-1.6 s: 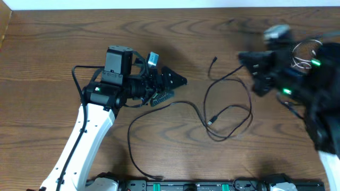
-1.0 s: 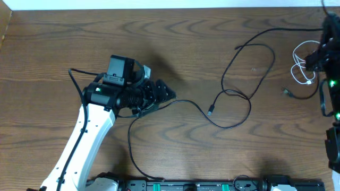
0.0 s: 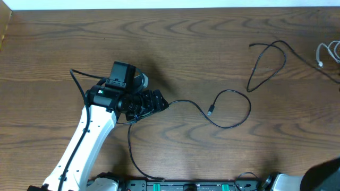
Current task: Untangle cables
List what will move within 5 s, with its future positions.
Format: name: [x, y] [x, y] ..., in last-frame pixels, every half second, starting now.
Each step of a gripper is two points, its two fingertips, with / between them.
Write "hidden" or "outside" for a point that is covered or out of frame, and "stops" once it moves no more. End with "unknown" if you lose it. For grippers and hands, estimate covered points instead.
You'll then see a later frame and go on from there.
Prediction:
black USB cable: [189, 126] [189, 126] [189, 126] [189, 126] [189, 126] [188, 124] [220, 101] [277, 90] [290, 91] [288, 74] [280, 82]
black cable: [290, 65] [290, 60] [290, 55] [290, 52] [290, 52] [290, 52] [290, 52] [290, 55] [291, 59] stops
coiled white cable: [330, 53] [333, 52] [336, 52] [337, 51] [337, 51] [337, 51] [337, 51] [337, 51] hidden hidden hidden
robot's left gripper: [150, 112]/[168, 105] [149, 112]/[167, 105] [146, 112]/[165, 105] [138, 111]/[156, 102] [124, 113]/[142, 100] stops
robot's right gripper: outside [333, 82]/outside [287, 80]/[308, 97] [217, 89]/[239, 86] [182, 111]/[199, 97] [190, 109]/[190, 109] [236, 64]/[236, 64] [332, 71]/[332, 71] [325, 62]/[325, 62] [327, 42]/[327, 42] [300, 60]/[325, 76]

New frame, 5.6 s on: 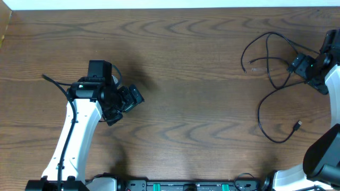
robot's right gripper: [293, 69]/[317, 85] [293, 69]/[318, 84] [327, 53]/outside outside [324, 127]/outside [308, 117]/outside [301, 103]/[339, 105] [278, 98]/[314, 99] [261, 103]/[291, 105] [259, 105]/[289, 107] [259, 105]/[289, 107]

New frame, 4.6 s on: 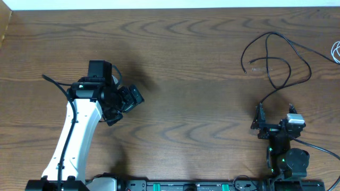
robot's left gripper: [123, 115]/[143, 100] [123, 115]/[143, 100] [122, 114]/[143, 99] [99, 126]/[123, 113] [97, 149]/[121, 140] [84, 114]/[109, 113] [65, 104]/[94, 108] [81, 102]/[106, 99] [95, 110]/[119, 104] [102, 108]/[129, 108] [102, 108]/[129, 108]

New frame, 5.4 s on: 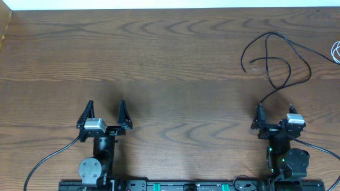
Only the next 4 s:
robot's left gripper: [93, 101]/[123, 101] [101, 108]/[128, 107] stops

